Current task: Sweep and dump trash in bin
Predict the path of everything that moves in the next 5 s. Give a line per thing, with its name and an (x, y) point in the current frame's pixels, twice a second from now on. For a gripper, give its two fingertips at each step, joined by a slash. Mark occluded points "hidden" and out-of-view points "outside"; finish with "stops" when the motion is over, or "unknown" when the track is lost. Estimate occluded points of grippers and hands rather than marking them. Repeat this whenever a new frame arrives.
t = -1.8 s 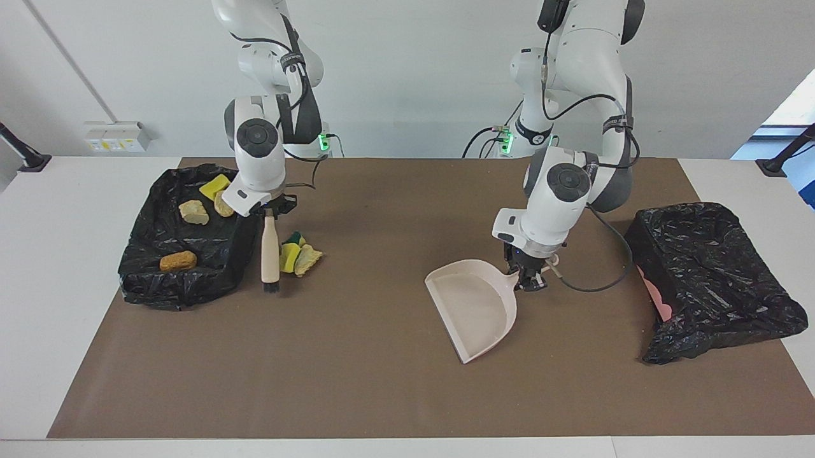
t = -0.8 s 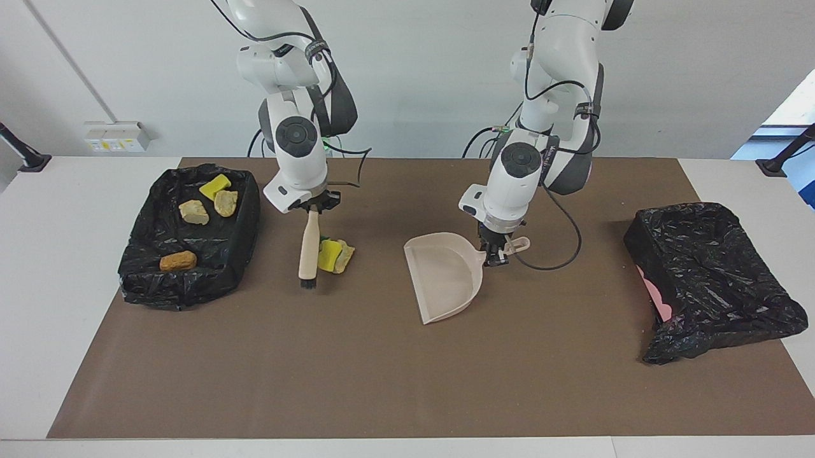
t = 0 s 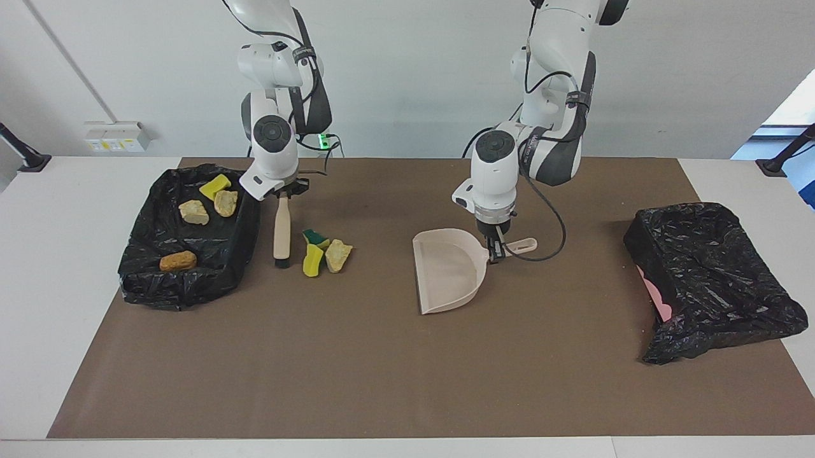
beige hand brush: (281, 229) (336, 225) (381, 220) (403, 213) (380, 222) (362, 255) (413, 246) (396, 223) (396, 177) (401, 175) (407, 182)
beige dustpan: (456, 267) (456, 266) (458, 265) (460, 264) (461, 264) (461, 265) (464, 264) (467, 265) (510, 275) (602, 254) (692, 229)
yellow-green sponge piece: (315, 238) (352, 237) (397, 235) (431, 238) (440, 243) (438, 243) (454, 242) (462, 243) (503, 250) (588, 229) (671, 204)
yellow-green sponge piece: (312, 260) (344, 256) (378, 259) (403, 260) (409, 260) (409, 261) (447, 261) (461, 263) (504, 271) (594, 250) (684, 225)
bread chunk: (337, 256) (364, 258) (388, 273) (402, 281) (402, 281) (404, 281) (456, 277) (474, 278) (520, 287) (614, 266) (708, 240)
robot's left gripper: (491, 253)/(493, 263) (492, 251)/(495, 260) (494, 249)/(497, 259) (495, 249)/(498, 259) (497, 246)/(501, 256) (497, 245)/(501, 255) (498, 244)/(502, 254) (502, 245)/(506, 255) (546, 253)/(552, 263) (635, 232)/(644, 242) (734, 198)/(746, 208)
robot's right gripper: (280, 195)/(289, 196) (329, 193)/(337, 192) (386, 188)/(394, 186) (416, 179)/(424, 177) (363, 182)/(373, 180) (345, 221)/(354, 220) (404, 213)/(413, 211) (399, 192)/(408, 191) (387, 139)/(396, 139) (399, 150)/(407, 150) (402, 157)/(410, 157)

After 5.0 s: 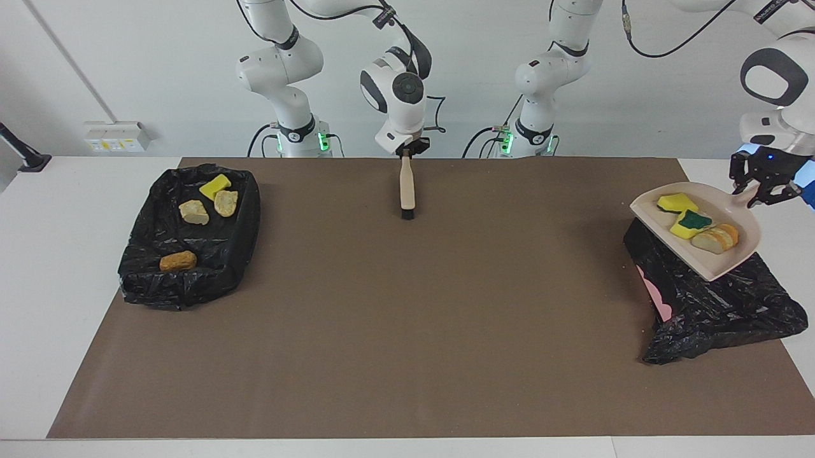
beige dustpan: (698, 228) (743, 223) (754, 240) (768, 238) (778, 237) (786, 237) (794, 234) (780, 235) (737, 245) (667, 266) (562, 295)
yellow-green sponge piece: (676, 202) (719, 200) (729, 215) (736, 215) (742, 216) (748, 216) (752, 215) (723, 222) (686, 230) hidden (686, 230)
yellow-green sponge piece: (690, 224) (733, 220) (738, 238) (744, 238) (752, 240) (760, 241) (766, 240) (745, 249) (717, 260) hidden (717, 260)
bread chunk: (714, 238) (761, 233) (763, 252) (724, 279) (703, 291) (702, 291) (702, 291) (702, 291) (702, 291) hidden (702, 291)
robot's left gripper: (739, 197)/(752, 206) (792, 188)/(805, 197) (809, 206)/outside outside outside outside outside outside (772, 205)/(786, 216) (642, 225)/(655, 234) (557, 242)/(571, 247)
robot's right gripper: (402, 157)/(410, 157) (399, 165)/(407, 164) (390, 171)/(417, 169) (395, 177)/(427, 175) (338, 208)/(374, 210) (249, 211)/(291, 214) (189, 156)/(235, 159) (197, 142)/(244, 143) stops

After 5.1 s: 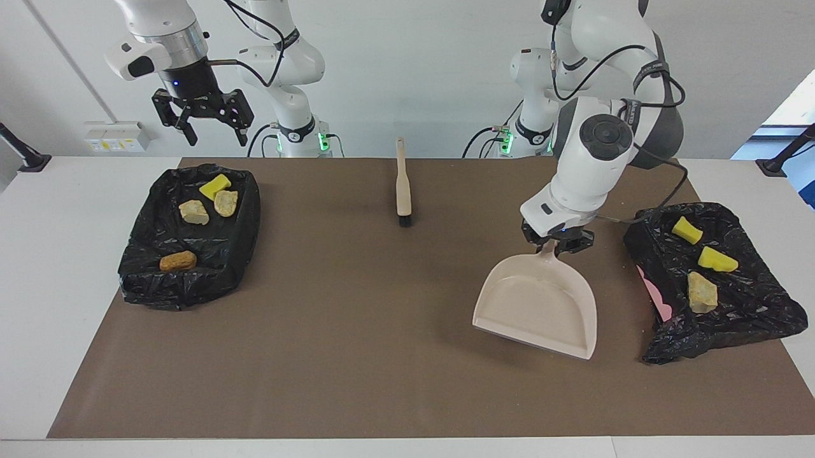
beige dustpan: (537, 302) (472, 313) (459, 312) (437, 314) (421, 317) (415, 314) stops
robot's left gripper: (538, 252)/(552, 256) (464, 268)/(477, 270) (440, 268)/(453, 269) (418, 273)/(430, 273) (410, 278)/(423, 278) (401, 272)/(424, 274) (428, 275)/(466, 276) (512, 262)/(556, 261) (567, 207)/(614, 207) (575, 158)/(623, 160) (573, 155)/(621, 157)

